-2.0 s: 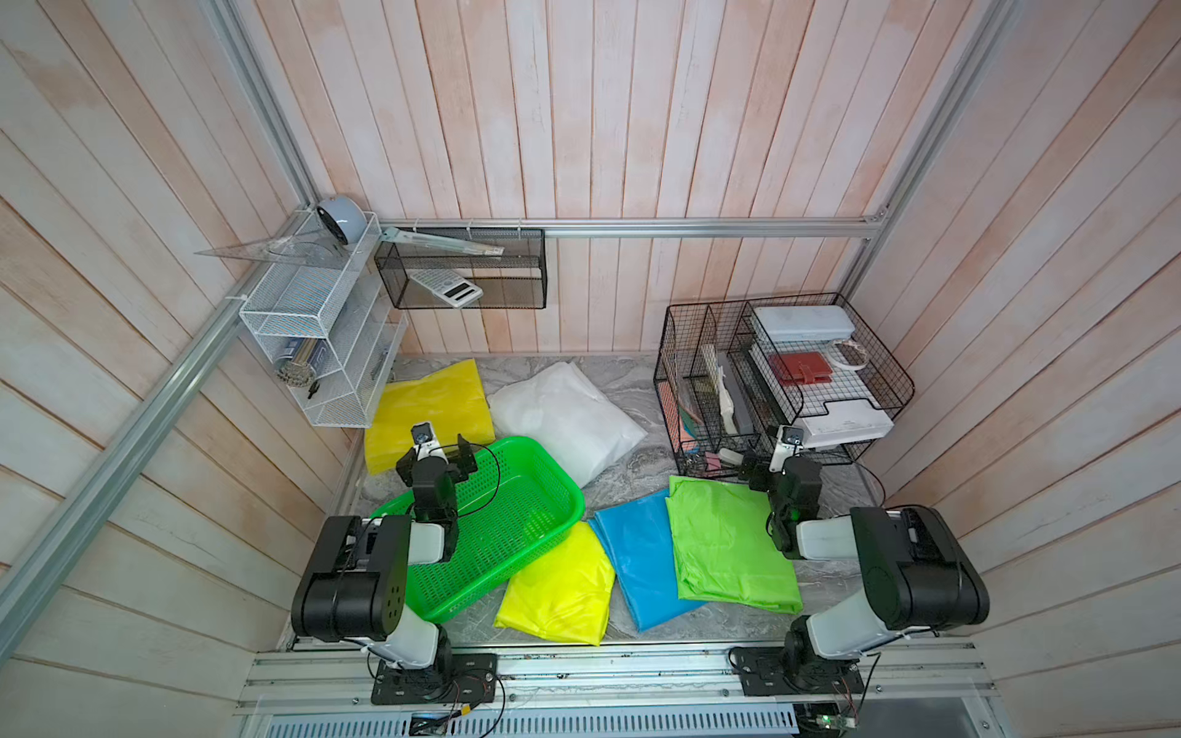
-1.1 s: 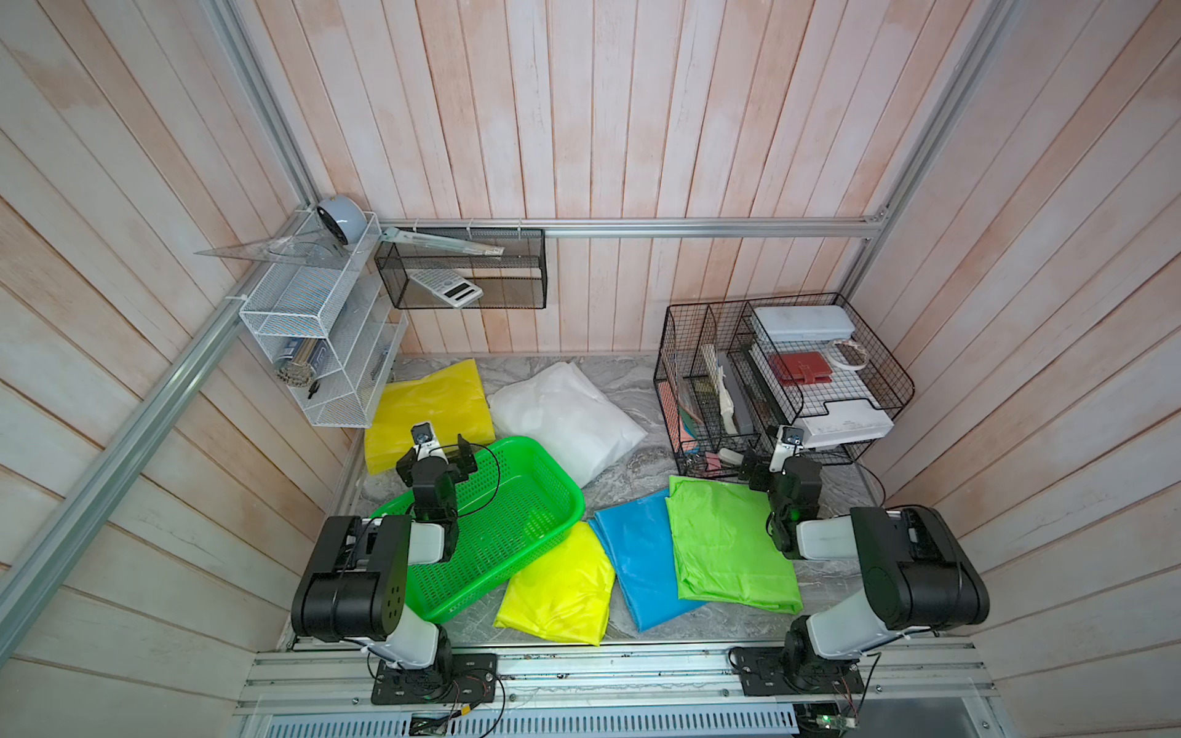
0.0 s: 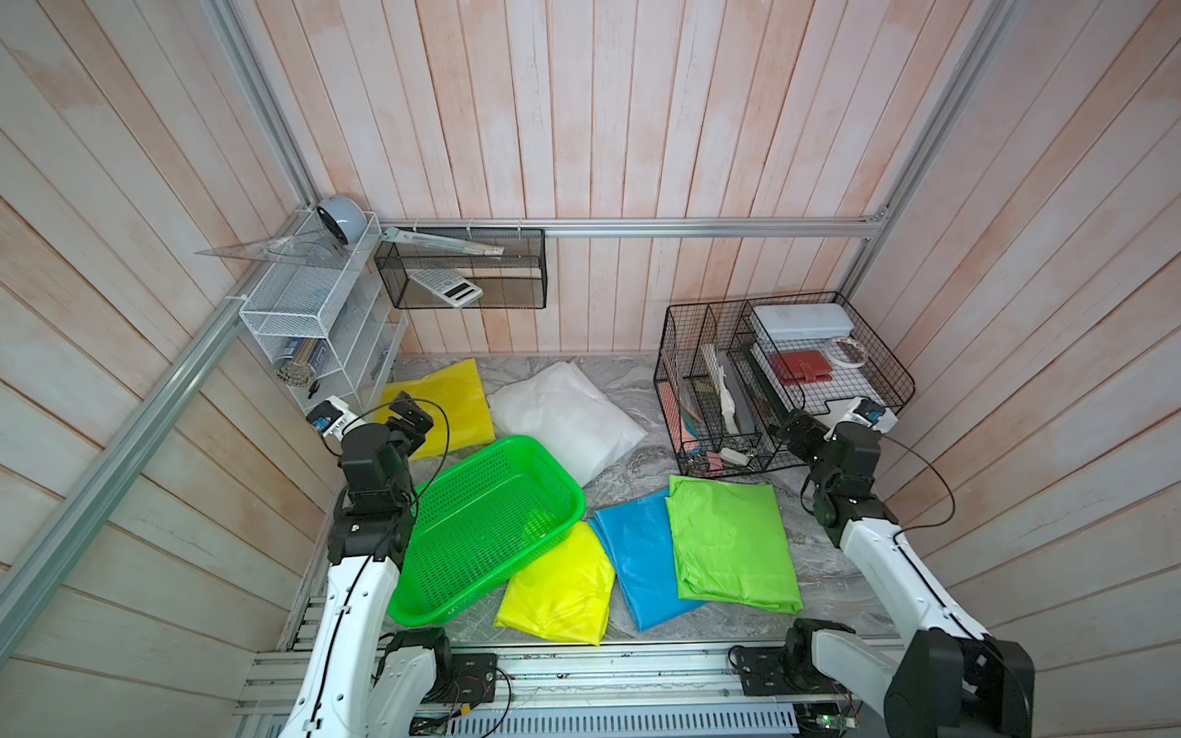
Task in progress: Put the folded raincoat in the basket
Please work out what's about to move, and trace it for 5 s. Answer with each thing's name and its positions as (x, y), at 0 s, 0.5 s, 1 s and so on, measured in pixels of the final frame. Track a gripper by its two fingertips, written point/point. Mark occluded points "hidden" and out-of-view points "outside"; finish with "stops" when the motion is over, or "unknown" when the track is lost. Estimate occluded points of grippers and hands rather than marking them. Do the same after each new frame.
green plastic basket: (480, 526) (480, 526) (480, 526) (478, 522) (485, 475) (533, 466) (561, 454) stops
white folded raincoat: (567, 423) (567, 423) (567, 423) (567, 423) (574, 406) (579, 401) stops
robot's left gripper: (370, 432)/(407, 396) (423, 508)/(456, 472) (532, 478)/(570, 463) (544, 478)/(579, 472) (574, 477)/(582, 476) (619, 459)/(627, 458) (640, 447)/(679, 445) (612, 464)/(650, 458) (683, 559)/(722, 557) (673, 572)/(712, 568) (676, 587)/(711, 582)
robot's right gripper: (793, 411)/(832, 437) (735, 441)/(772, 458) (718, 497)/(758, 502) (718, 506)/(757, 513) (718, 506)/(758, 512) (719, 505)/(759, 512) (720, 505)/(759, 512) (707, 516)/(745, 522) (747, 494)/(781, 518) stops

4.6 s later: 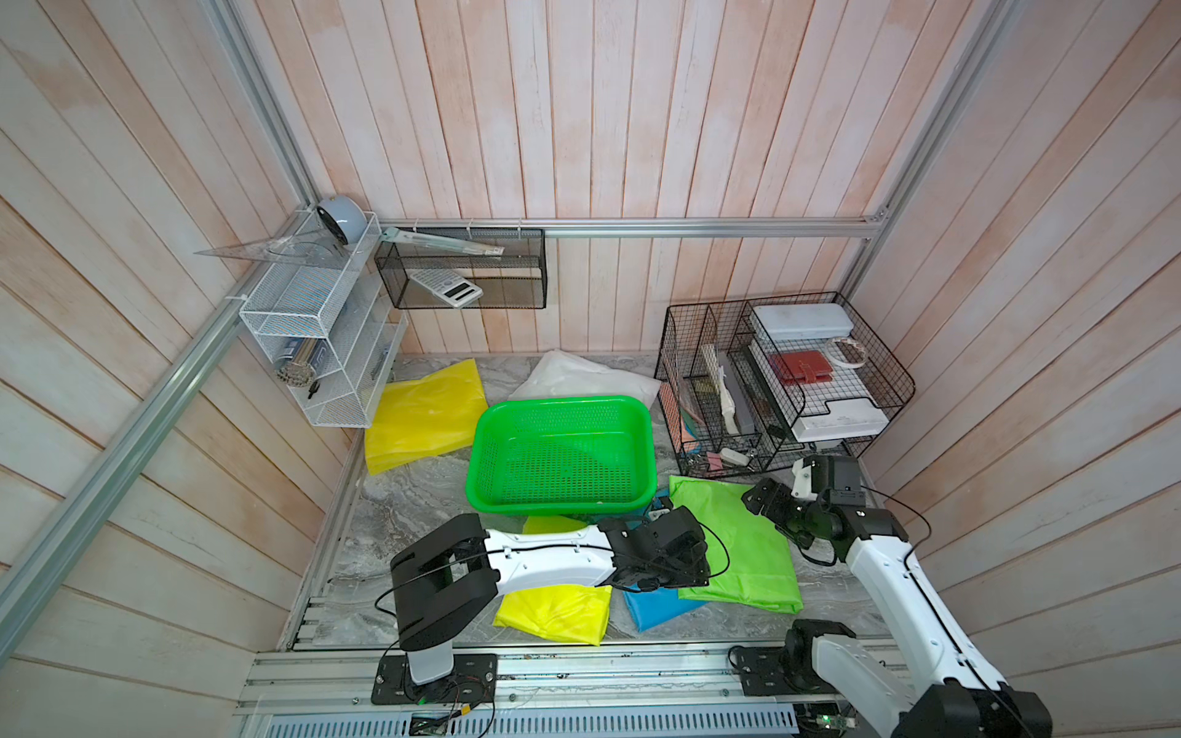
lime green folded raincoat: (731, 544) (733, 543) (733, 542) (728, 542) (698, 553) (678, 573) (679, 575) (677, 573) (686, 561) (705, 524) (665, 462)
robot's left gripper: (671, 576)/(709, 572) (678, 588)/(712, 583) (689, 584)/(701, 582) (685, 575)/(686, 575) (652, 571)/(654, 571) (612, 589)/(613, 589) (609, 592)/(611, 593) (604, 580)/(605, 581) (613, 573)/(615, 573) (659, 558)/(660, 559) (584, 469)/(586, 469)
robot's right gripper: (744, 497)/(776, 521) (743, 497)/(775, 520) (743, 497)/(774, 520) (741, 497)/(772, 520) (738, 492)/(767, 516) (726, 504)/(754, 529) (722, 525)/(748, 549) (726, 528)/(736, 538) (739, 520)/(741, 522) (770, 480)/(772, 481) (728, 421)/(730, 422)

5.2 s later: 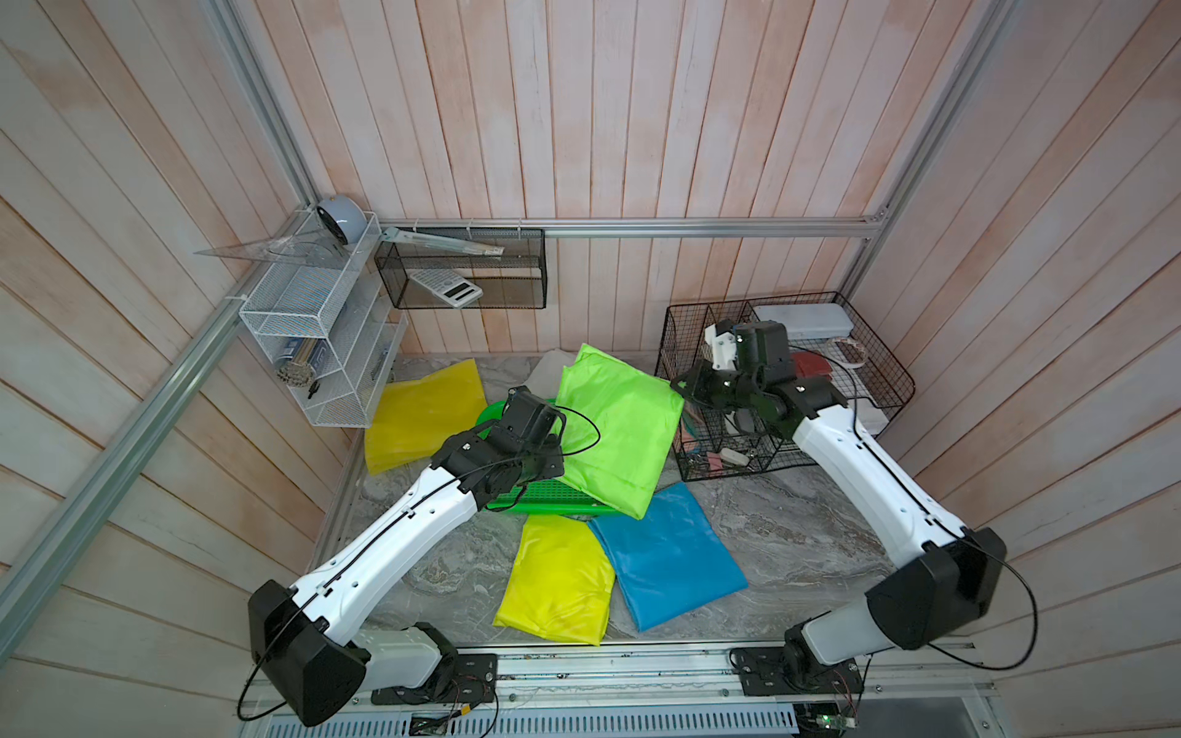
lime green folded raincoat: (616, 428) (589, 438) (563, 447) stops
robot's left gripper: (547, 457)/(548, 457) (520, 462)/(522, 462) (517, 487)/(518, 487) (518, 491)/(519, 490) (519, 494)/(520, 493) (518, 492)/(519, 492) (494, 492)/(526, 481) (514, 484)/(545, 473) (567, 542)/(597, 533) (578, 549)/(607, 537) (587, 547)/(615, 533)
robot's right gripper: (672, 383)/(674, 384) (605, 366)/(607, 367) (596, 395)/(598, 396) (591, 400)/(602, 402) (599, 379)/(615, 381) (588, 407)/(590, 408) (587, 405)/(595, 407) (649, 401)/(669, 407) (696, 520)/(718, 528) (689, 544)/(704, 549) (677, 573)/(686, 577)

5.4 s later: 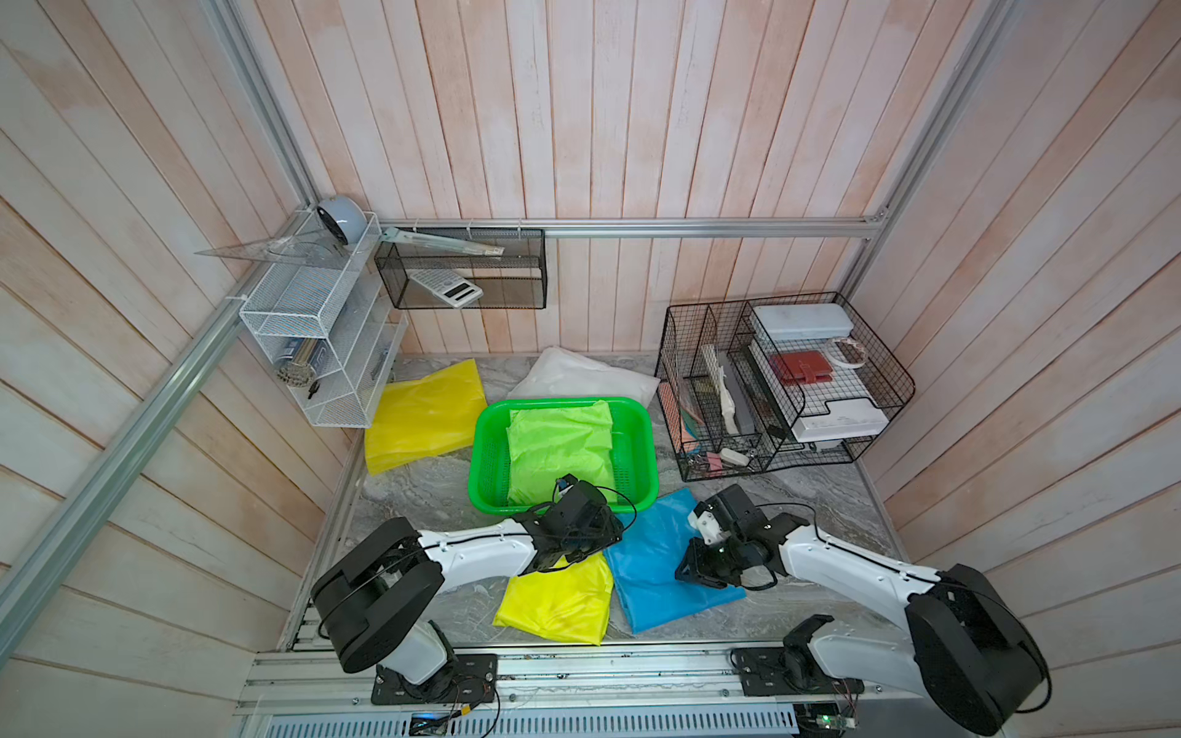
blue folded raincoat: (668, 559) (670, 561) (670, 561) (661, 561) (657, 562) (656, 563) (667, 565) (699, 575) (684, 530) (661, 476) (599, 456)
robot's left gripper: (599, 540)/(622, 527) (611, 531)/(617, 528) (612, 531)/(613, 530) (598, 534)/(599, 533) (597, 534)/(598, 533) (597, 533)/(598, 532) (603, 534)/(604, 533) (646, 546)/(647, 545) (677, 507)/(678, 507) (593, 441)/(595, 441) (524, 420)/(525, 420)
robot's right gripper: (676, 576)/(686, 579) (678, 579)/(687, 581) (684, 563)/(711, 569) (712, 566)/(743, 576) (706, 591)/(731, 601) (712, 596)/(717, 598) (724, 574)/(726, 575) (754, 571)/(757, 572) (798, 550)/(801, 551) (729, 500)/(731, 501) (631, 451)/(633, 452)

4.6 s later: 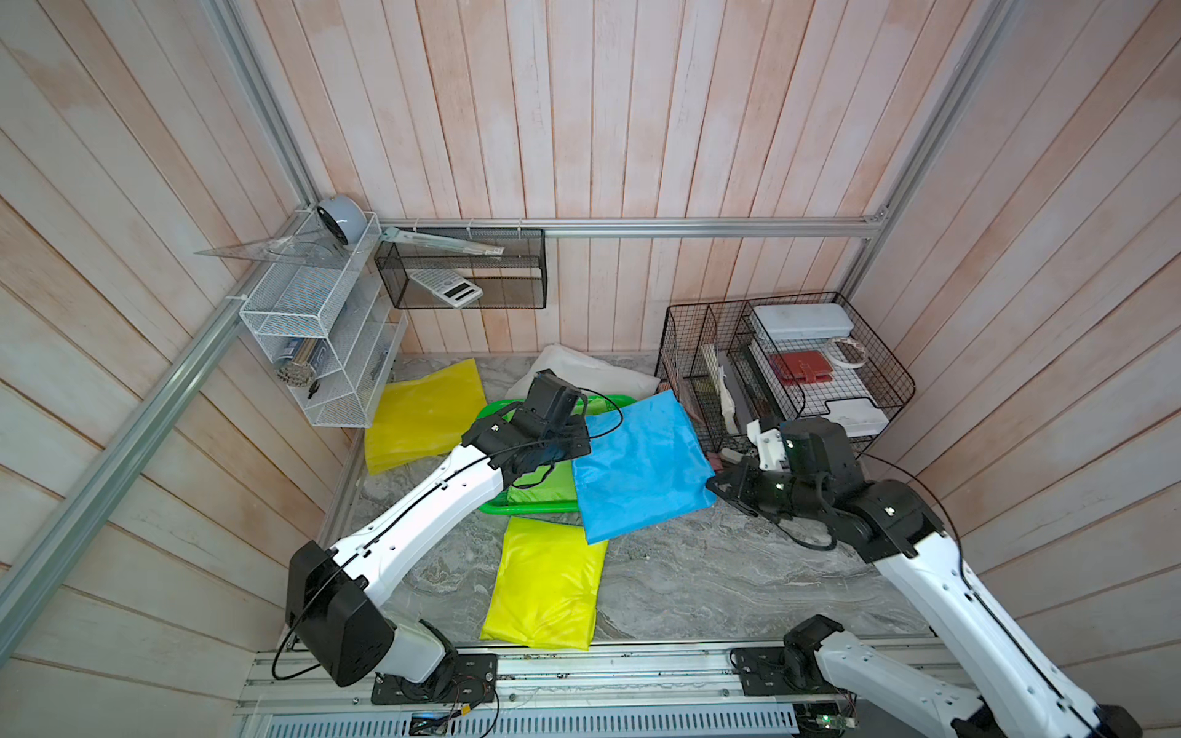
blue folded raincoat: (640, 467) (589, 454) (559, 449) (557, 452) (557, 452) (557, 452) (556, 446) (552, 433) stops
robot's left gripper: (576, 437)/(577, 437) (519, 418)/(520, 418) (512, 423)/(513, 423) (509, 426)/(516, 423) (464, 400)/(499, 385) (483, 512)/(511, 493) (503, 527)/(518, 513) (504, 488)/(521, 476) (490, 526)/(513, 506) (528, 558)/(533, 552) (552, 574)/(554, 572)
robot's right gripper: (707, 482)/(709, 484) (624, 452)/(626, 453) (609, 480)/(611, 480) (604, 488)/(611, 490) (617, 458)/(637, 463) (645, 528)/(664, 529) (615, 535)/(633, 536) (601, 501)/(619, 503) (607, 526)/(628, 528) (598, 540)/(613, 545) (594, 544)/(609, 549)

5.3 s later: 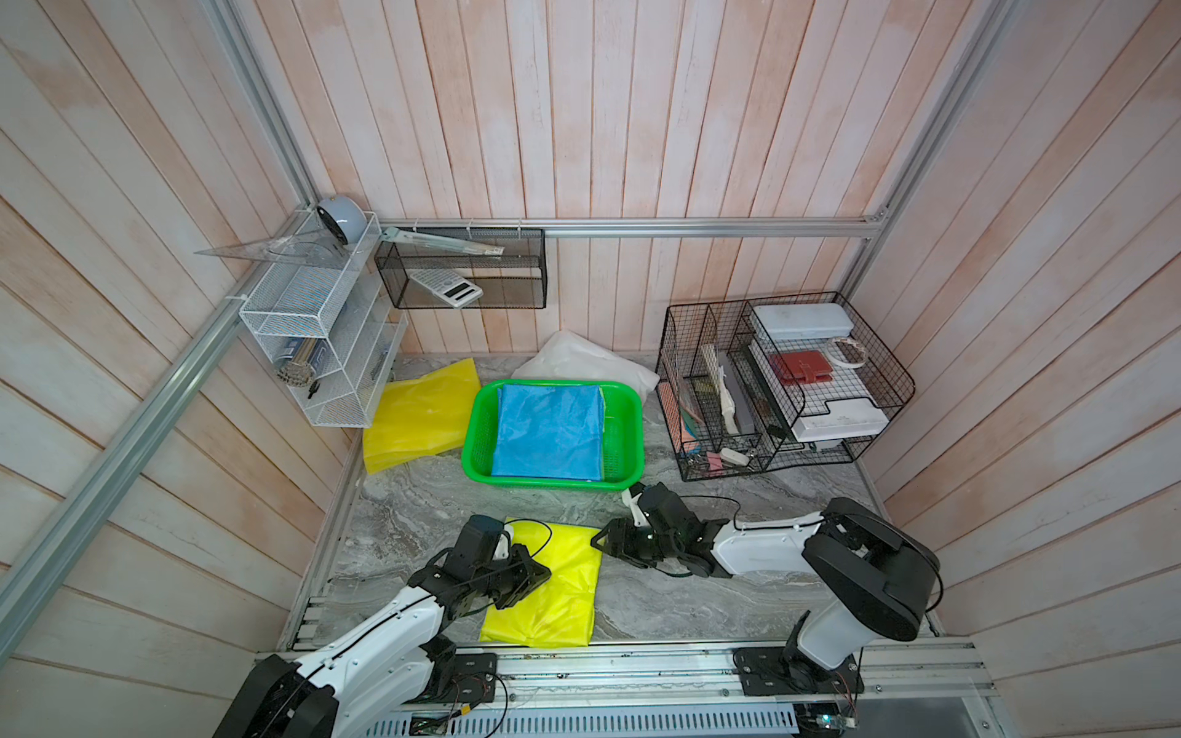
bright yellow folded raincoat: (544, 583) (544, 585) (572, 576) (603, 566) (608, 565) (610, 566) (607, 569) (599, 577) (592, 528) (581, 455) (563, 421)
robot's left gripper: (547, 576)/(549, 574) (547, 577)/(549, 575) (540, 573)/(557, 557) (527, 587)/(549, 567) (547, 585)/(564, 567) (553, 589)/(561, 579) (559, 582)/(560, 581) (545, 588)/(546, 587) (532, 551)/(533, 551) (524, 473)/(525, 473) (514, 441)/(515, 441)
robot's right gripper: (592, 543)/(609, 550) (583, 540)/(591, 545) (600, 545)/(602, 546) (657, 536)/(658, 537) (658, 537)/(660, 538) (657, 537)/(659, 538) (657, 539)/(659, 540) (650, 546)/(651, 547) (646, 497)/(648, 497) (627, 412)/(629, 413) (593, 372)/(594, 373)

